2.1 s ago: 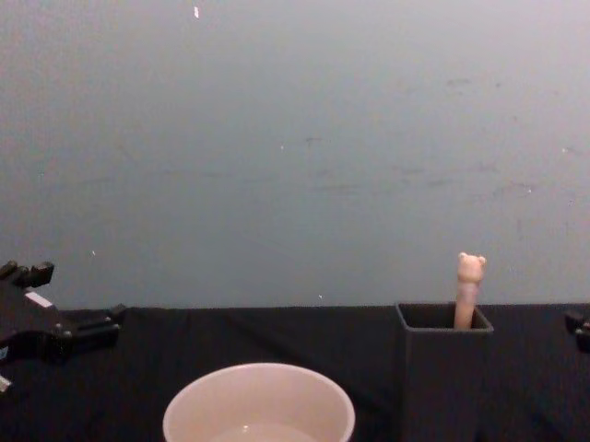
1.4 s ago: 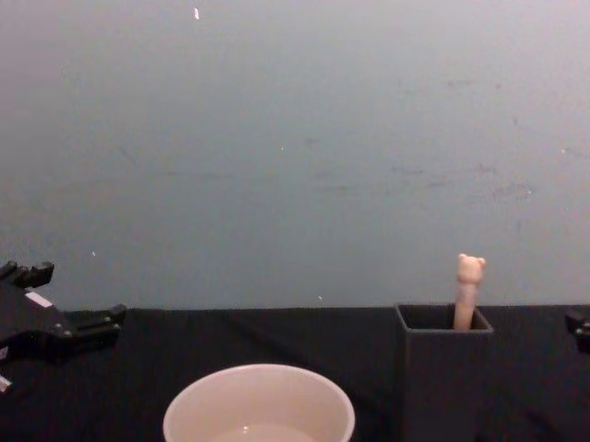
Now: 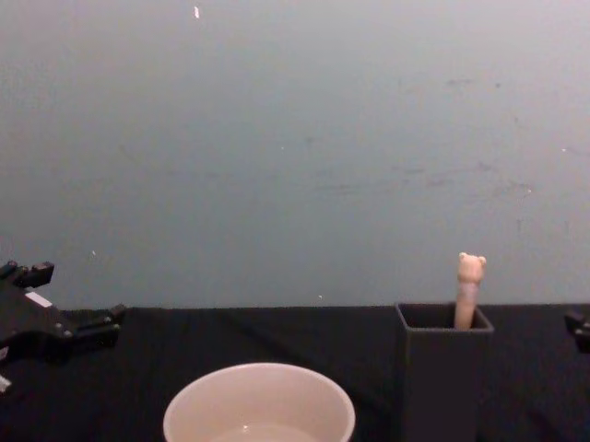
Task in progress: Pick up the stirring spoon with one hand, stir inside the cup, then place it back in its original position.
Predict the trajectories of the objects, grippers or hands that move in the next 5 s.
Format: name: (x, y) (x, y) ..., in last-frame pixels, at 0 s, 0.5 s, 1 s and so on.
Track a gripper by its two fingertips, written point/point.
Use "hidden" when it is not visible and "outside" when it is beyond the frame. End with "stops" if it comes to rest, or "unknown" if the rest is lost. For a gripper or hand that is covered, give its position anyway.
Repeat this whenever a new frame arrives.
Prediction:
metal spoon with pink bear handle: (459, 352) (459, 352) (459, 352) (459, 352) (459, 352) (459, 352) (459, 352) (459, 352) (458, 349) (457, 312) (451, 238)
robot's right gripper: (576, 321)/outside (565, 328)/outside (533, 315)/outside (479, 295)/(531, 266) (443, 286)/(493, 263) (425, 292)/(473, 267) (425, 291)/(472, 266) (434, 284)/(463, 269) (447, 280)/(457, 274) (447, 240)/(459, 235) (461, 145)/(472, 141)

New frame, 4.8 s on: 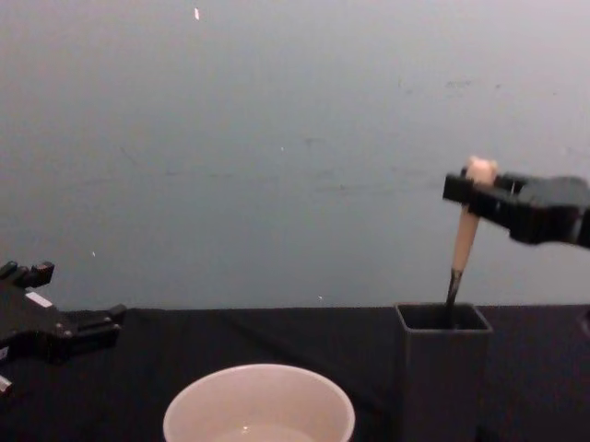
metal spoon with pink bear handle: (457, 267) (441, 195) (368, 200) (294, 262) (266, 325) (269, 353) (281, 362) (295, 370) (287, 386) (254, 383) (278, 371)
robot's right gripper: (453, 189)/(464, 184) (463, 94)/(475, 90) (359, 111)/(370, 105) (274, 176)/(284, 167) (246, 252)/(256, 241) (240, 296)/(250, 284) (244, 304)/(254, 292) (278, 297)/(288, 285) (267, 312)/(276, 298) (228, 302)/(239, 290) (249, 287)/(259, 276)

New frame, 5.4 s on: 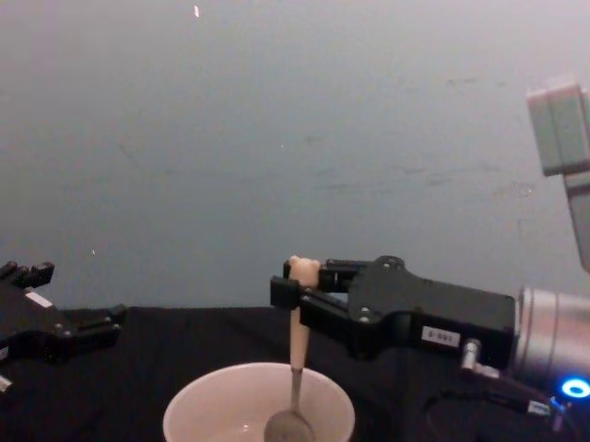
metal spoon with pink bear handle: (297, 361) (275, 375) (254, 362) (275, 352) (297, 349) (283, 368) (254, 378) (270, 357) (293, 353) (277, 380) (244, 378)
robot's right gripper: (280, 288)/(289, 277) (261, 302)/(271, 289) (234, 287)/(245, 275) (252, 274)/(262, 263) (281, 276)/(291, 265) (276, 303)/(285, 290) (224, 298)/(235, 285) (243, 278)/(253, 267) (281, 280)/(291, 269) (264, 308)/(274, 295) (218, 299)/(230, 287)

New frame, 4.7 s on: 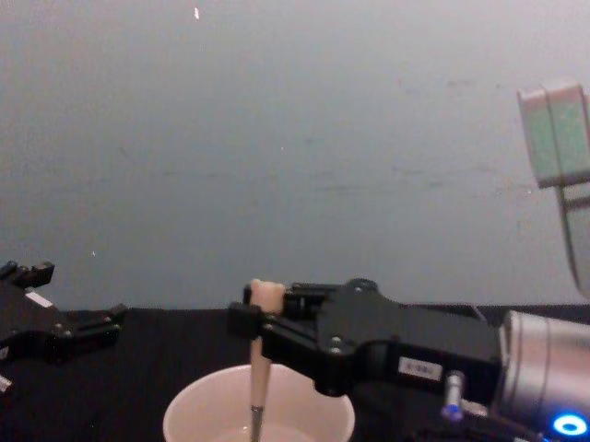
metal spoon with pink bear handle: (258, 397) (244, 368) (270, 346) (289, 306) (323, 240) (399, 187) (453, 193) (467, 235) (448, 302) (439, 343) (437, 352)
robot's right gripper: (237, 314)/(248, 301) (223, 289)/(235, 278) (253, 281)/(264, 271) (269, 249)/(280, 240) (309, 159)/(319, 150) (391, 92)/(401, 84) (449, 112)/(458, 104) (461, 150)/(470, 141) (435, 226)/(445, 217) (425, 273)/(435, 265) (424, 286)/(434, 278)

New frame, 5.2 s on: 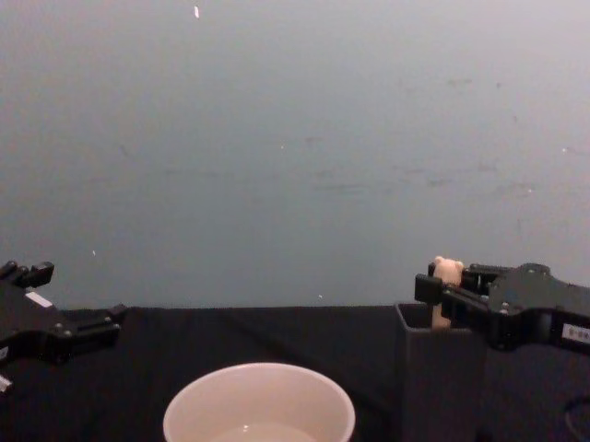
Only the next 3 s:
metal spoon with pink bear handle: (437, 356) (443, 356) (450, 356) stops
robot's right gripper: (424, 286)/(434, 277) (412, 291)/(440, 267) (406, 298)/(449, 261) (459, 158)/(511, 138) (512, 242)/(577, 227) (495, 306)/(557, 288) (495, 303)/(557, 286)

